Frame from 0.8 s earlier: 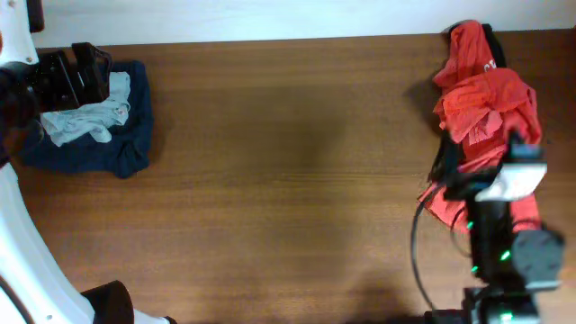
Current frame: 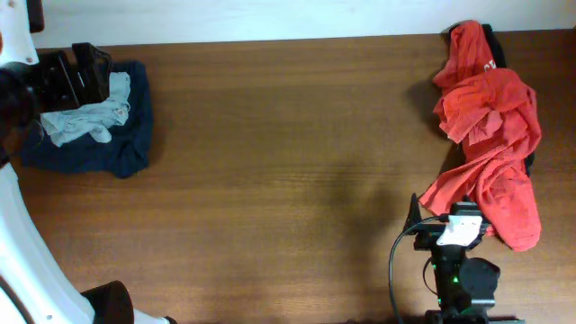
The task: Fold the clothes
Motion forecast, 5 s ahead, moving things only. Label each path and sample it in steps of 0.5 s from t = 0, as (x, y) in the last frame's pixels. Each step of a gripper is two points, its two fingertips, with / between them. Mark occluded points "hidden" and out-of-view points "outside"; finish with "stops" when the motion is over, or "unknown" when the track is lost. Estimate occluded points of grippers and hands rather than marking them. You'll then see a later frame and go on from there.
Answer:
robot's left gripper: (47, 72)/(108, 63) (47, 72)/(108, 63) (47, 72)/(108, 63) (50, 38)/(116, 36) (129, 88)/(188, 105) (162, 174)/(211, 189) (172, 198)/(217, 212) (167, 203)/(214, 215) stops

